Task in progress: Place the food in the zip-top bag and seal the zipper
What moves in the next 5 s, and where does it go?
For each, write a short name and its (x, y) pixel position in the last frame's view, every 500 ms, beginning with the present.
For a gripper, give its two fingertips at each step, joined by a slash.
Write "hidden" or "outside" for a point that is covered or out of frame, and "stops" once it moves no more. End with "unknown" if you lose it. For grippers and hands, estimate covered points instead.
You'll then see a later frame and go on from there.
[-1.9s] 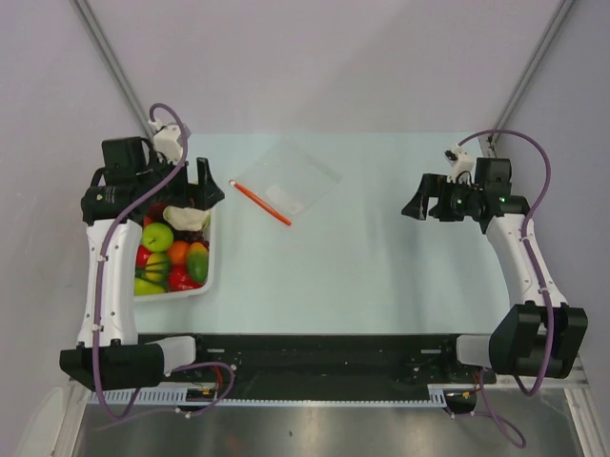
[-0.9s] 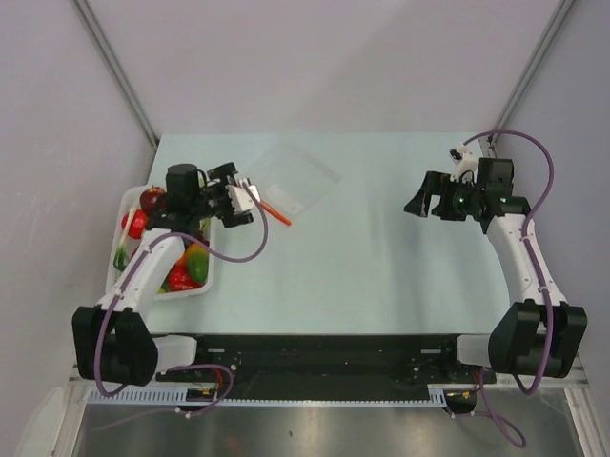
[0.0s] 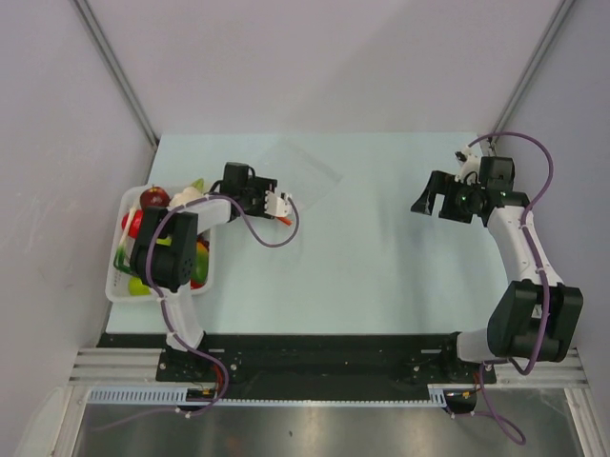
clear zip-top bag with orange zipper: (286, 181) (289, 178) (309, 148) (355, 173) (350, 202) (349, 210) (345, 211) (337, 217) (316, 231) (312, 234) (305, 230)
robot's left gripper: (265, 184)/(264, 203) (269, 192)/(268, 198) (301, 142)/(301, 142) (339, 176)/(339, 176) (336, 213)/(336, 213) (335, 208)/(335, 208) (326, 207)/(326, 207) (291, 214)/(291, 214) (298, 229)/(298, 229) (299, 229)/(299, 229) (269, 223)/(269, 223)
robot's right gripper: (413, 208)/(439, 214) (416, 208)/(442, 215) (452, 172)/(482, 178) (450, 175)/(481, 171) (386, 209)/(411, 200) (341, 213)/(362, 199) (351, 207)/(351, 207) (363, 215)/(364, 215) (344, 232)/(359, 222) (310, 237)/(323, 225) (329, 227)/(329, 227)

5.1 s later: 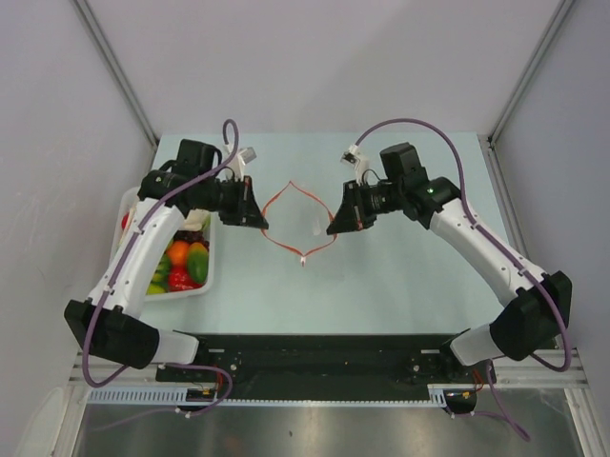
clear zip-top bag with orange zipper: (304, 229) (313, 250) (316, 245) (322, 241) (323, 240) (324, 240) (325, 240) (325, 240) (327, 240) (325, 240) (326, 252)
white cauliflower: (187, 209) (187, 209) (187, 209) (187, 209) (187, 209) (187, 209) (187, 209) (187, 212) (191, 214) (214, 192) (313, 180)
robot's left gripper: (268, 226)/(268, 226) (267, 235)/(267, 235) (249, 211)/(274, 216) (166, 191)/(198, 192) (161, 190)/(193, 193) (171, 186)/(203, 191) (177, 195)/(207, 201) (191, 203)/(196, 204) (194, 204)/(194, 204) (209, 186)/(209, 186) (295, 170)/(295, 170)
robot's right gripper: (327, 232)/(327, 232) (345, 246)/(345, 246) (338, 246)/(338, 246) (337, 240)/(337, 240) (337, 239)/(337, 239) (337, 238)/(337, 238) (337, 239)/(337, 239) (338, 239)/(338, 239) (339, 239)/(339, 239) (337, 239)/(337, 239) (331, 244)/(331, 244)

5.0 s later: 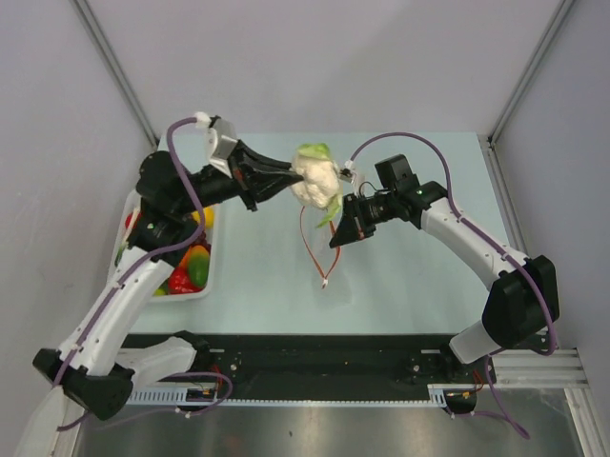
clear zip-top bag with orange zipper: (326, 252) (337, 246) (336, 253) (326, 269) (330, 276) (337, 279) (329, 276) (322, 260) (313, 253) stops
white cauliflower: (316, 180) (342, 234) (327, 240) (316, 241) (328, 263) (350, 288) (338, 290) (325, 276) (308, 272) stops
robot's left gripper: (302, 172)/(302, 172) (332, 226)/(332, 226) (317, 229)/(317, 229) (308, 239)/(308, 239) (299, 216)/(303, 250) (270, 224)/(292, 242) (297, 246)/(302, 248) (299, 221)/(307, 226) (188, 172)/(218, 174) (148, 197)/(180, 195) (152, 201)/(177, 200)
robot's right gripper: (330, 245)/(330, 245) (332, 244)/(332, 244) (337, 249)/(337, 249) (337, 251)/(337, 251) (332, 255)/(332, 255) (335, 254)/(335, 254) (340, 261)/(340, 261) (342, 254)/(342, 254) (333, 245)/(333, 245) (330, 240)/(330, 240) (331, 241)/(331, 241)

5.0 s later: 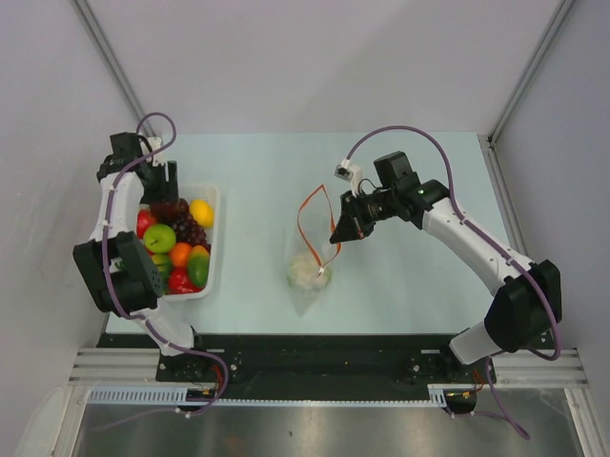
dark red apple: (163, 207) (216, 171) (286, 196) (314, 208) (312, 227) (312, 231) stops
green apple: (159, 238) (159, 238) (159, 238) (159, 238) (159, 238) (159, 238) (159, 238) (159, 238) (159, 238) (188, 193) (291, 191)
robot's left gripper: (152, 201)/(177, 200) (197, 163)/(222, 169) (288, 197)/(304, 215) (304, 198)/(321, 215) (290, 187)/(316, 207) (171, 187)/(205, 191) (139, 222)/(172, 225) (140, 232)/(173, 235) (146, 236)/(174, 237) (161, 207)/(189, 212) (285, 180)/(304, 199)
robot's right gripper: (331, 241)/(331, 241) (328, 238)/(328, 238) (327, 236)/(327, 236) (331, 232)/(331, 232) (334, 225)/(334, 225) (332, 227)/(332, 227) (333, 231)/(333, 231) (332, 233)/(332, 233) stops

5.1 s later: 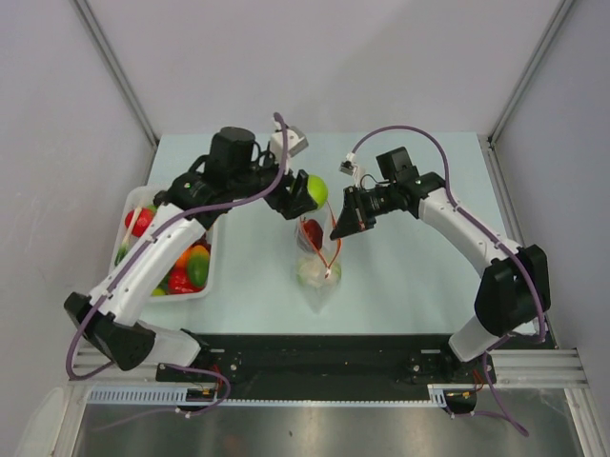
green apple: (311, 192) (315, 226) (309, 253) (310, 260) (305, 261) stops
green and orange mango: (198, 267) (198, 267) (198, 267) (198, 267) (198, 266) (194, 259) (211, 229) (267, 199) (300, 219) (296, 228) (298, 227)
robot's left gripper: (299, 185)/(317, 204) (305, 218)/(320, 238) (289, 222)/(305, 249) (202, 217)/(227, 231) (180, 254)/(205, 262) (186, 264)/(205, 268) (184, 224)/(203, 228) (276, 199)/(288, 207) (293, 217)/(305, 220) (250, 186)/(276, 191) (166, 214)/(191, 218)

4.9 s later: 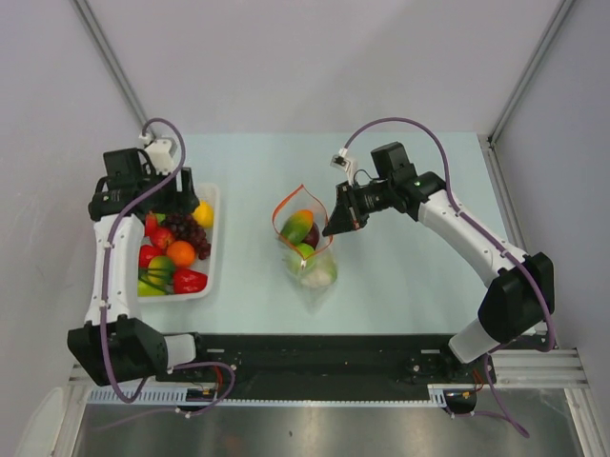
clear zip-top bag with orange zipper: (308, 248) (312, 248) (314, 248) (314, 248) (314, 248) (314, 248) (314, 248) (314, 249) (314, 249) (311, 251) (308, 268)
white cauliflower: (316, 270) (318, 271) (319, 271) (319, 271) (319, 271) (319, 271) (319, 271) (319, 271) (319, 271) (320, 272) (310, 289)
dark red apple: (306, 236) (309, 236) (310, 236) (310, 236) (310, 236) (310, 236) (310, 236) (310, 237) (310, 239) (306, 242) (301, 261)
green apple: (301, 258) (304, 259) (305, 259) (305, 259) (305, 259) (305, 259) (305, 259) (304, 260) (303, 263) (302, 266) (305, 293)
green and orange mango: (296, 228) (302, 227) (304, 227) (304, 227) (304, 227) (304, 227) (304, 227) (304, 227) (304, 227) (300, 234) (308, 257)
small dark round fruit: (163, 200) hidden (163, 200) (163, 200) (164, 200) (202, 168) (281, 188) (310, 232) (309, 254) (310, 260) (321, 286)
robot's left gripper: (173, 200)/(199, 202) (165, 242)/(190, 251) (152, 197)/(180, 199) (150, 194)/(175, 191) (156, 200)/(177, 198) (176, 172)/(192, 173) (276, 181)/(288, 193) (307, 222)/(317, 240) (277, 202)/(296, 227) (289, 232)/(291, 235) (300, 258)/(300, 258)

